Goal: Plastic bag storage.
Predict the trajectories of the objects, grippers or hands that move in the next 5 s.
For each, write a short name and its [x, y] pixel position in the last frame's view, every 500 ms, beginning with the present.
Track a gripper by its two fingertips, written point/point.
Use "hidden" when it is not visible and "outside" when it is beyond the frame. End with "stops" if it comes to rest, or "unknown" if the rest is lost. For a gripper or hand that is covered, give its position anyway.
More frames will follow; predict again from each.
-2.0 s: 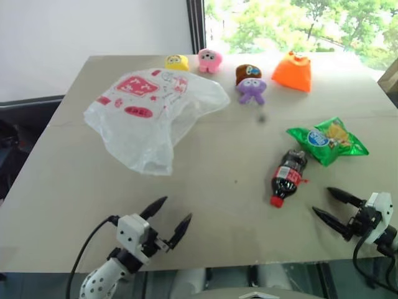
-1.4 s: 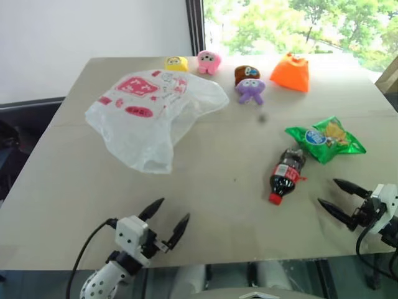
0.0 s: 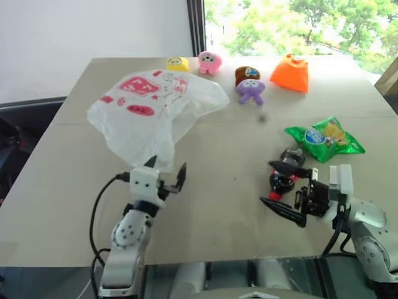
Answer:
white plastic bag with red print: [152, 115] [153, 115] [153, 115] [152, 117] [151, 118] [149, 118] [143, 123] [144, 123] [138, 135] [128, 154] [128, 142]
small cola bottle: [286, 173] [286, 173] [286, 173] [284, 172] [272, 168] [266, 168] [249, 163] [250, 161] [222, 149] [177, 132] [178, 120]
green chip bag: [325, 139] [325, 139] [325, 139] [325, 139] [322, 138] [320, 137] [312, 134] [312, 134] [313, 133] [315, 132] [316, 131]
purple plush toy: [251, 91] [251, 91] [251, 91] [250, 91] [248, 91] [246, 91] [238, 91] [238, 91] [239, 89] [240, 85] [239, 84]
left gripper: [157, 155]/[185, 162] [163, 157]/[181, 161] [169, 158]/[176, 159] [174, 161]/[177, 162] [177, 159]/[180, 159] [173, 156]/[176, 157] [180, 157]/[183, 158] [181, 158]/[184, 159] [190, 169]/[193, 170] [206, 186]/[209, 188] [192, 181]/[195, 182]
right gripper: [259, 198]/[268, 163] [268, 180]/[280, 153] [276, 162]/[292, 144] [278, 161]/[301, 154] [262, 161]/[281, 157] [253, 161]/[269, 156] [240, 167]/[251, 153] [242, 167]/[252, 152] [214, 154]/[224, 140] [170, 136]/[179, 122] [184, 126]/[193, 108]

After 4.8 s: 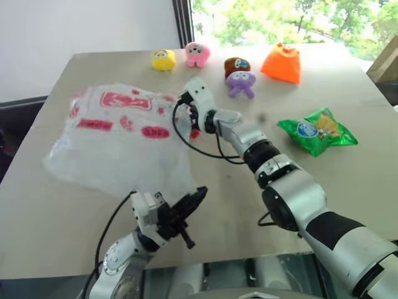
white plastic bag with red print: [124, 141] [134, 143] [107, 149] [105, 149] [104, 148] [103, 149] [103, 148] [104, 146] [104, 146] [104, 144] [105, 142]
small cola bottle: [178, 120] [178, 119] [172, 120] [172, 120] [171, 120] [169, 121] [165, 123] stops
left gripper: [204, 187]/[207, 189] [175, 171]/[178, 173] [96, 189]/[98, 189] [91, 191]/[94, 191] [88, 193]/[91, 193] [91, 196]/[94, 196] [105, 188]/[108, 188] [119, 181]/[122, 182] [120, 182]/[123, 182] [124, 177]/[127, 178] [134, 168]/[137, 169]
right gripper: [175, 125]/[184, 111] [196, 127]/[207, 103] [195, 134]/[211, 116] [188, 129]/[197, 119] [185, 125]/[187, 121] [183, 128]/[185, 125] [175, 127]/[177, 123] [174, 125]/[179, 121] [179, 127]/[191, 123] [182, 128]/[195, 124] [183, 128]/[192, 125]

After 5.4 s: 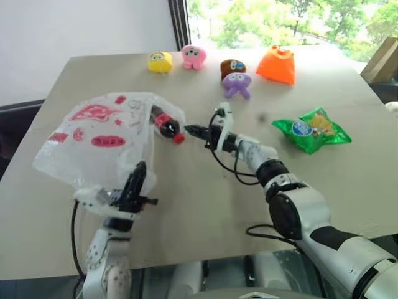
white plastic bag with red print: [105, 140] [118, 131] [117, 129] [119, 124] [145, 123] [181, 140] [171, 158] [146, 152] [133, 143] [122, 141] [116, 138]
small cola bottle: [165, 123] [169, 120] [167, 119] [170, 117] [181, 116] [190, 121] [197, 123] [198, 124] [195, 124] [190, 130] [187, 133]
green chip bag: [312, 130] [314, 131] [312, 131] [313, 132] [316, 132] [317, 129] [319, 126] [319, 126] [319, 126] stops
left gripper: [142, 161]/[144, 161] [174, 119]/[177, 119] [163, 109]/[166, 110] [159, 105]/[162, 106] [200, 117]/[203, 118] [263, 157]/[265, 159] [249, 201]/[250, 204] [169, 172]/[171, 174] [99, 155]/[101, 156] [62, 169]/[65, 169] [51, 171]/[54, 171]
right gripper: [184, 128]/[189, 126] [214, 133]/[224, 131] [226, 132]/[237, 131] [231, 129]/[243, 129] [236, 127]/[247, 128] [252, 116]/[264, 118] [258, 113]/[271, 113] [234, 119]/[249, 113] [212, 114]/[230, 109] [196, 120]/[213, 114] [189, 127]/[201, 121]

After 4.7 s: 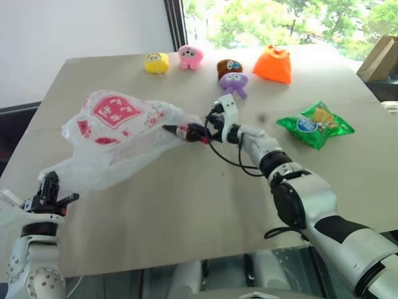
white plastic bag with red print: [116, 140] [116, 138] [147, 124] [181, 114] [200, 104] [204, 102] [208, 100] [214, 98] [216, 98] [217, 100] [217, 101]
small cola bottle: [188, 133] [186, 133] [188, 135] [200, 134] [211, 122] [217, 111] [222, 100] [228, 95] [230, 94] [227, 95] [224, 96]
green chip bag: [316, 125] [316, 125] [321, 127] [323, 127] [321, 127] [322, 127] [322, 128] [325, 128] [326, 129] [323, 128] [315, 129]
left gripper: [52, 171]/[55, 171] [51, 171]/[54, 171] [102, 140]/[105, 140] [137, 104]/[140, 105] [143, 79]/[146, 79] [142, 82]/[146, 82] [142, 84]/[145, 85] [141, 82]/[144, 83] [142, 82]/[145, 83] [147, 87]/[150, 88] [152, 85]/[156, 86]
right gripper: [190, 127]/[205, 118] [188, 128]/[199, 122] [212, 108]/[218, 105] [244, 87]/[247, 86] [263, 79]/[267, 78] [269, 88]/[273, 87] [275, 98]/[279, 97] [297, 113]/[311, 107] [325, 130]/[337, 116] [330, 135]/[331, 122] [313, 135]/[314, 128]

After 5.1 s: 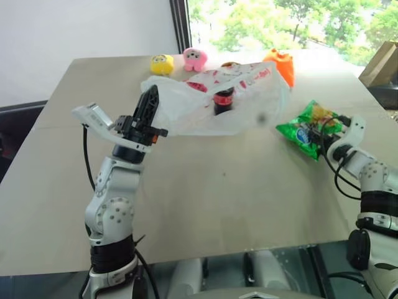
white plastic bag with red print: [217, 102] [222, 101] [215, 93] [208, 88] [208, 80] [194, 100] [190, 100] [193, 101] [199, 92] [193, 99] [187, 106]
small cola bottle: [224, 97] [228, 96] [229, 92] hidden hidden [218, 86] [220, 94] [224, 92] hidden hidden [196, 97]
green chip bag: [313, 129] [358, 66] [248, 174] [228, 93] [229, 78] [229, 117] [248, 142] [228, 127] [221, 76] [209, 91] [197, 107]
left gripper: [154, 85]/[157, 85] [157, 86]/[160, 87] [146, 71]/[149, 72] [161, 96]/[164, 97] [158, 98]/[161, 99] [126, 101]/[129, 101] [95, 95]/[98, 95] [116, 97]/[119, 97] [148, 115]/[152, 115] [149, 113]/[153, 114] [150, 111]/[153, 112]
right gripper: [309, 135]/[310, 130] [351, 59]/[354, 54] [246, 168]/[246, 162] [223, 92]/[225, 86] [229, 81]/[231, 76] [226, 114]/[228, 108] [243, 139]/[244, 133] [228, 126]/[229, 121] [223, 78]/[225, 73] [231, 78]/[241, 68] [239, 79]/[258, 64]

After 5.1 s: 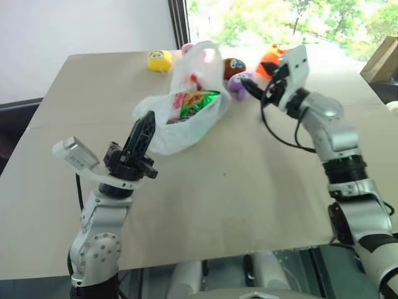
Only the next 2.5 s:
white plastic bag with red print: [186, 107] [187, 120] [172, 156] [167, 155] [170, 143] [175, 132]
small cola bottle: [196, 97] [191, 108] hidden hidden hidden hidden
green chip bag: [195, 110] [195, 116] [181, 152] [181, 143] [185, 127] [190, 124]
left gripper: [150, 111]/[154, 111] [165, 136]/[168, 138] [140, 219]/[143, 220] [129, 201]/[132, 202] [128, 186]/[131, 187] [126, 164]/[129, 166]
right gripper: [241, 79]/[261, 63] [213, 82]/[232, 64] [183, 114]/[190, 88] [174, 126]/[174, 99] [188, 103]/[192, 88] [218, 67]/[221, 64]

